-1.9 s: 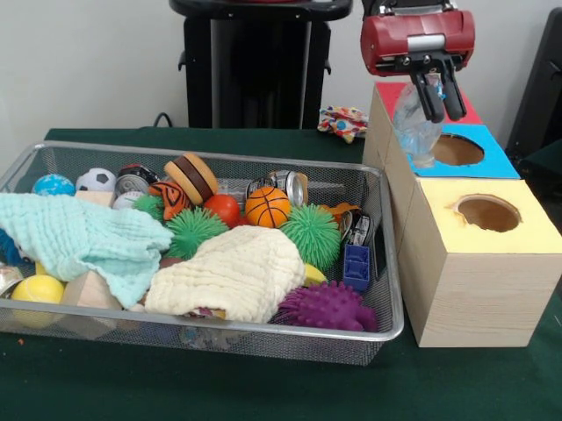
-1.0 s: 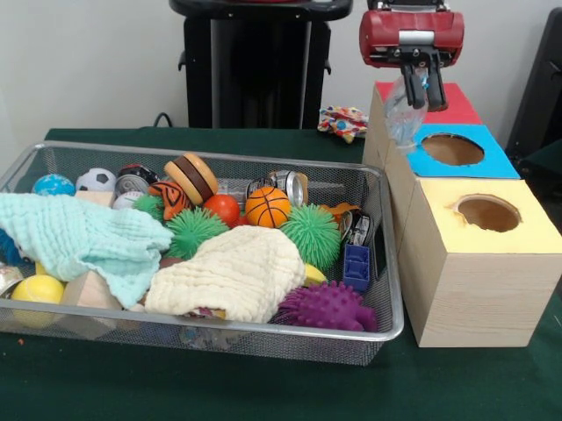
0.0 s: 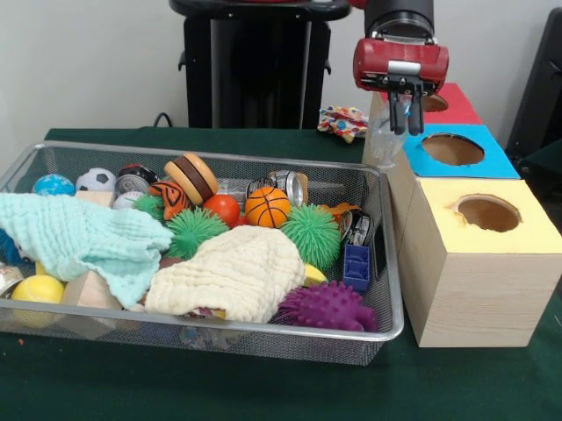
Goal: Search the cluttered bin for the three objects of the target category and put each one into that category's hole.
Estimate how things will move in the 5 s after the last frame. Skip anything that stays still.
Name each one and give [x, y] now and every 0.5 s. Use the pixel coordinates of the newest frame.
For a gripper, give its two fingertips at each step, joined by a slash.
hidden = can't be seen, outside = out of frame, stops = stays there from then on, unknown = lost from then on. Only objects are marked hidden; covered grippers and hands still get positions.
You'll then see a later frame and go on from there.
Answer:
clear plastic bottle: [388, 132] [392, 137] [418, 121] [429, 118] [432, 120] [429, 129] [437, 128] [444, 127] [441, 130] [441, 132] [450, 147]
gripper: [406, 125]/[405, 125] [400, 137]/[399, 137] [436, 110]/[436, 109] [460, 90]/[459, 90] [451, 103]/[451, 103] [446, 116]/[445, 115] [459, 113]/[458, 112] [466, 109]/[465, 108] [463, 111]/[463, 111] [464, 111]/[464, 111] [478, 119]/[445, 108]

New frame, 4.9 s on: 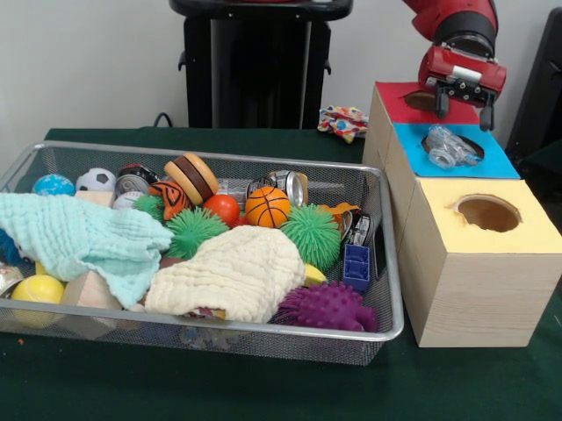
clear plastic bottle: [450, 147] [450, 147] [450, 148] [422, 147] [404, 152] [401, 153] [401, 153] [417, 147] [446, 146] [449, 153] hidden
gripper: [479, 119]/[446, 108] [476, 120]/[443, 109] [453, 136]/[422, 125] [405, 154]/[372, 143] [366, 176]/[335, 164] [366, 177]/[335, 165] [367, 178]/[336, 166] [389, 166]/[357, 154] [469, 150]/[437, 140] [472, 152]/[440, 142] [462, 155]/[431, 145]

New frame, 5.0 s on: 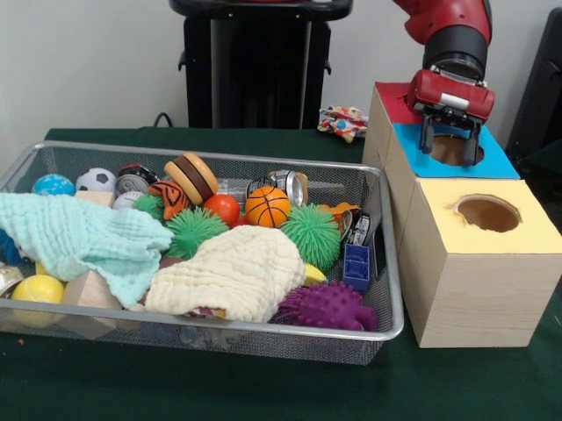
gripper: [462, 155]/[431, 145] [463, 155]/[431, 144] [450, 149]/[418, 139] [331, 179]/[298, 168] [241, 203]/[211, 192] [253, 235]/[218, 229] [251, 261]/[213, 255] [248, 265]/[209, 257] [193, 267]/[157, 255] [139, 244]/[106, 229] [116, 221]/[88, 204]

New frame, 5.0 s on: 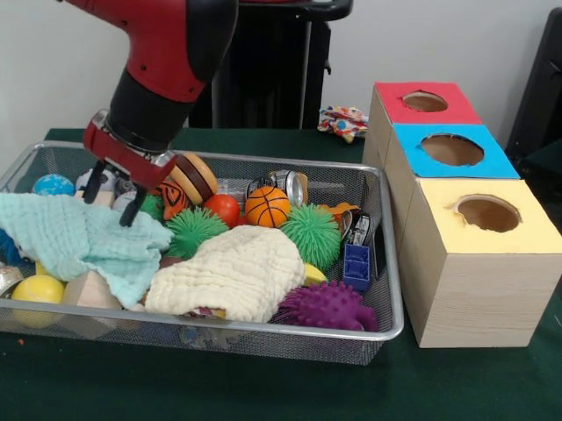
mint green cloth: [86, 240] [75, 234] [71, 229] [74, 229] [98, 233] [133, 248] [163, 243] [202, 239] [228, 236] [244, 231] [251, 231]
cream cloth: [230, 275] [230, 275] [230, 275] [230, 275] [231, 276] [236, 278] [241, 279] [253, 281] [261, 283] stops
small orange basketball: [268, 208] [268, 208] [268, 208] [268, 208] [275, 210] [280, 215] [278, 212] [282, 208] [284, 207] [290, 205] [294, 207]
crushed silver and gold can: hidden hidden hidden hidden [112, 253] [130, 262] [136, 257] [147, 257] [152, 257] [157, 252] [159, 252]
toy hamburger: [191, 179] [191, 179] [191, 179] [191, 180] [203, 184] [210, 198] hidden hidden hidden [201, 205] [201, 205]
gripper: [115, 221]/[87, 204] [85, 241]/[58, 225] [66, 235]/[57, 230] [66, 236]/[58, 231] [96, 235]/[87, 229] [155, 240]/[155, 240] [197, 247]/[197, 247] [237, 248]/[237, 248] [264, 261]/[264, 261] [290, 251]/[290, 251] [289, 255]/[289, 255]

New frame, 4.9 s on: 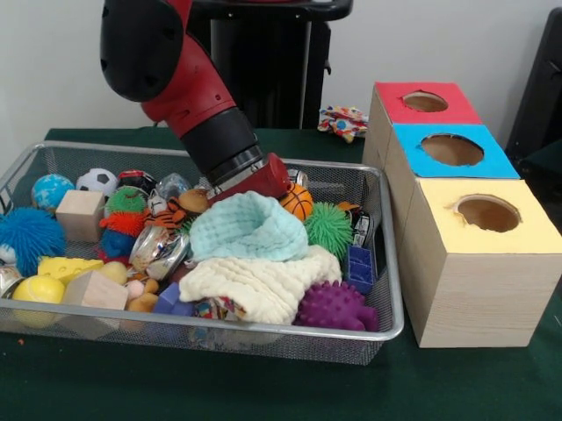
mint green cloth: [249, 229] [263, 237] [267, 241] [259, 239] [257, 230] [248, 224] [231, 221] [218, 221] [209, 224] stops
small orange basketball: [291, 205] [307, 213] [313, 217] [307, 215] [306, 206] [302, 199] [298, 193] [298, 193] [297, 195] [300, 232] [301, 240]
gripper: [289, 252]/[289, 252] [300, 267]/[300, 267] [309, 284]/[309, 284] [294, 286]/[294, 286] [299, 260]/[299, 260] [275, 255]/[275, 255] [265, 231]/[265, 231] [257, 218]/[226, 217] [239, 219]/[209, 216] [223, 201]/[193, 196] [212, 185]/[182, 180]

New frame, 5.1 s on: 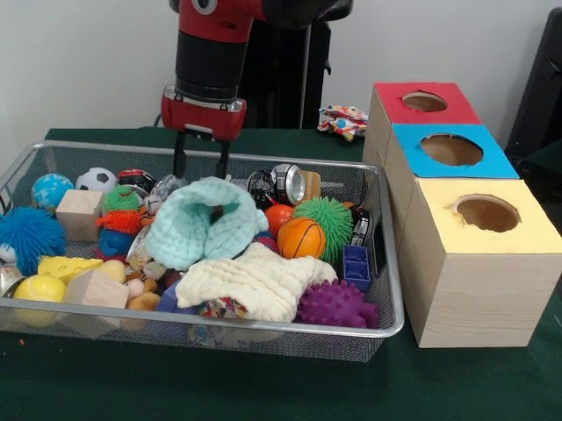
crumpled clear bottle: [170, 190] [170, 190] [170, 190] [170, 190] [170, 190] [165, 190] [158, 194] [147, 191] [143, 190] [144, 190] [141, 185]
gripper: [209, 182]/[180, 177] [210, 182]/[182, 177] [201, 180]/[174, 174] [189, 173]/[162, 166] [182, 175]/[155, 167] [174, 182]/[148, 174] [167, 194]/[142, 185] [157, 210]/[143, 204] [163, 223]/[160, 222] [163, 229]/[163, 229] [167, 217]/[167, 217]

